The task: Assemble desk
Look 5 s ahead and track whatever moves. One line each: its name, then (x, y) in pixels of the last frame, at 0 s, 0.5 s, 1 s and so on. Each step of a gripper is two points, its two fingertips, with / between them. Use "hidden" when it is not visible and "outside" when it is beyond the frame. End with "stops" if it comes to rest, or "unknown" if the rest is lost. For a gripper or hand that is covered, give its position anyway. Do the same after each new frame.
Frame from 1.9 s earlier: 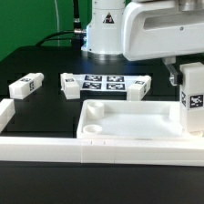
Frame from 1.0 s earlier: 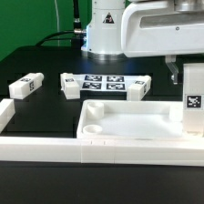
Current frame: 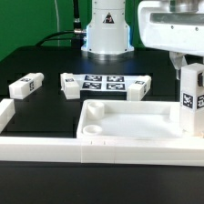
gripper: (187, 81)/(202, 85) (192, 80)/(202, 85) (186, 75)/outside (181, 78)/outside (176, 80)/outside (177, 83)/outside (187, 83)/outside (189, 82)/outside (187, 81)/outside (188, 80)/outside (193, 79)/outside

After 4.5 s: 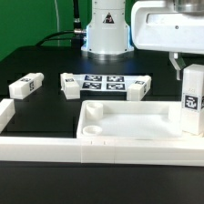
gripper: (188, 80)/outside (193, 79)/outside (184, 77)/outside (179, 79)/outside (179, 82)/outside (179, 87)/outside (189, 85)/(202, 81) (188, 84)/outside (185, 83)/outside (188, 82)/outside (189, 81)/outside

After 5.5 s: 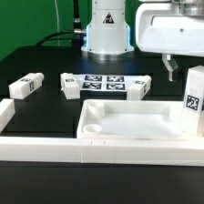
gripper: (180, 82)/outside (179, 84)/outside (184, 85)/outside (187, 88)/outside (195, 86)/outside (192, 86)/outside (189, 86)/outside (188, 84)/outside (189, 84)/outside (189, 84)/outside (177, 84)/outside

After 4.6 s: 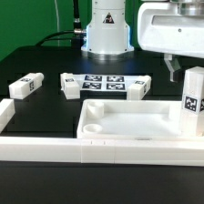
gripper: (183, 82)/outside (178, 84)/outside (179, 87)/outside (182, 89)/outside (187, 90)/outside (192, 88)/(202, 84) (189, 88)/outside (187, 86)/outside (187, 85)/outside (189, 85)/outside (179, 84)/outside

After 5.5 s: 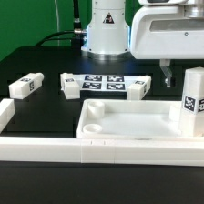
white desk leg: (194, 103) (194, 103) (194, 103) (194, 103) (195, 103) (194, 103) (186, 104) (179, 103) stops
white desk top: (143, 123) (143, 123) (143, 123) (143, 123) (142, 123) (142, 123) (136, 120) (132, 119) stops
gripper: (177, 87)/outside (180, 89)/outside (182, 92)/outside (191, 89)/outside (188, 88)/outside (186, 87)/outside (179, 87)/(199, 89) (169, 87)/(188, 90) (163, 70)/outside (154, 60)/(195, 64) (154, 60)/(195, 65)

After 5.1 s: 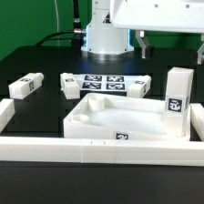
gripper: (152, 58)/(192, 62) (130, 51)/(166, 53) (125, 58)/(160, 60) (121, 63)/(154, 65) (116, 69)/(147, 73) (113, 70)/(143, 74) (113, 75)/(144, 76) (116, 77)/(146, 78) (117, 82)/(147, 83) (117, 87)/(146, 88) (119, 92)/(147, 93)

